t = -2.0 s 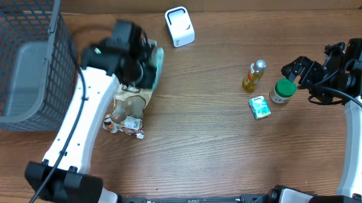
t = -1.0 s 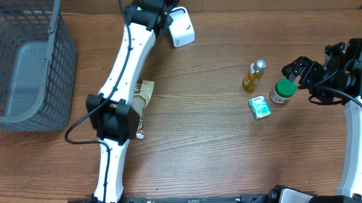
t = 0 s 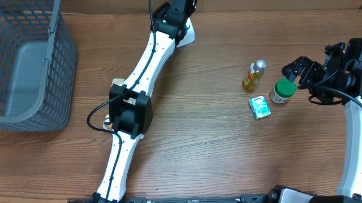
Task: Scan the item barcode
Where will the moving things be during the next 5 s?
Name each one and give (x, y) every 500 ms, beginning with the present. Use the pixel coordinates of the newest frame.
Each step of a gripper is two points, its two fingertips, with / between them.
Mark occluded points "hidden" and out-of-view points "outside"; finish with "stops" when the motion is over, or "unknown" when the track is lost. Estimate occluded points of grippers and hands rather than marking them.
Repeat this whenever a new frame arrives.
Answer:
teal wipes packet: hidden hidden hidden hidden hidden (197, 56) (215, 85) (231, 107) (236, 112) stops
robot's left gripper: (162, 16)/(163, 17) (161, 25)/(162, 27) (165, 33)/(166, 34) (168, 35)/(168, 36) (170, 27)/(171, 28) (187, 56)/(189, 57) (213, 92)/(215, 93) (236, 116)/(238, 116) (227, 120)/(249, 117) (203, 111)/(217, 111) (140, 103)/(161, 103)

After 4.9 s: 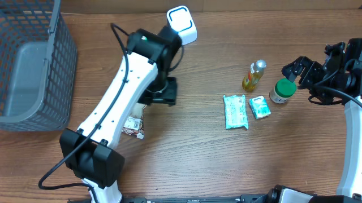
beige and brown snack pouch: (129, 108) (129, 108) (129, 108) (135, 108) (138, 108) (143, 107) (156, 105) stops
robot's left gripper: (149, 105)/(168, 105) (109, 107)/(132, 104) (104, 120)/(129, 113) (135, 118)/(158, 116) (129, 110)/(152, 105) (118, 116)/(140, 108) (146, 118)/(168, 113) (153, 119)/(168, 116) (152, 124)/(162, 122) (155, 126)/(163, 124) (161, 131)/(168, 126)

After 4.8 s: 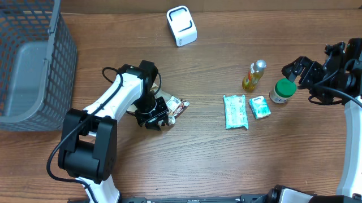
beige and brown snack pouch: (158, 105) (158, 105) (158, 105) (158, 105) (159, 105) (164, 105) (171, 105) (174, 105) stops
robot's left gripper: (160, 129)/(167, 125) (162, 131)/(169, 127) (159, 131)/(167, 126) (158, 132)/(168, 125) (161, 130)/(166, 126) (162, 127)/(162, 127) (159, 127)/(160, 127) (152, 119)/(168, 116) (154, 104)/(173, 96) (153, 98)/(170, 92) (153, 99)/(168, 95)

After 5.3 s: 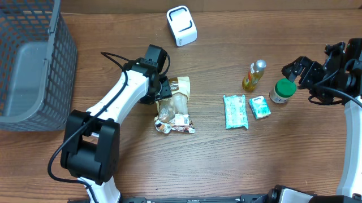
beige and brown snack pouch: (174, 105) (174, 105) (172, 110) (170, 115) (170, 114) (170, 115) (170, 115) (168, 111) (169, 107) (171, 107) (173, 109)
robot's left gripper: (154, 98)/(167, 94) (160, 102)/(171, 99) (160, 114)/(163, 113) (148, 116)/(166, 112) (144, 106)/(167, 101) (144, 112)/(167, 105) (158, 111)/(160, 110) (162, 103)/(162, 102) (168, 95)/(168, 95) stops

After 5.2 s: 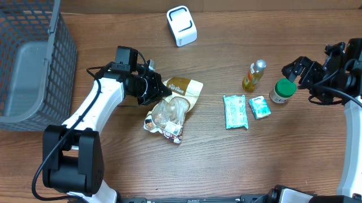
beige and brown snack pouch: (173, 109) (174, 109) (181, 107) (183, 107) (182, 107) (181, 106) (180, 106) (176, 103) (170, 100) (165, 98) (163, 97)
robot's left gripper: (171, 93)/(171, 93) (171, 94)/(171, 94) (178, 92)/(178, 92) (185, 91)/(185, 91) (184, 90)/(184, 90) (183, 90)/(183, 90) (182, 89)/(182, 89) (174, 86)/(174, 86) (174, 87)/(174, 87) (166, 85)/(166, 85) (165, 84)/(165, 84)
robot's right gripper: (285, 71)/(309, 86) (280, 69)/(302, 84) (242, 84)/(262, 91) (200, 98)/(221, 96) (192, 98)/(213, 94) (184, 104)/(205, 101) (182, 103)/(204, 102) (181, 100)/(202, 99) (161, 109)/(182, 104) (161, 104)/(183, 99) (163, 105)/(178, 99)

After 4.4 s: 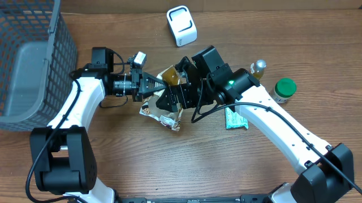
beige and brown snack pouch: (165, 98) (163, 97) (161, 96) (160, 94) stops
robot's left gripper: (168, 85)/(168, 85) (165, 84)/(165, 84) (163, 83)/(163, 83) (161, 80)/(162, 76) (131, 74)/(138, 63) (103, 90)/(125, 79) (106, 85)/(131, 84) (106, 83)/(112, 83) (84, 38)/(87, 38) (61, 31)/(64, 31) (56, 23)/(59, 23)
robot's right gripper: (160, 105)/(181, 100) (163, 105)/(179, 99) (164, 101)/(169, 99) (167, 100)/(167, 100) stops

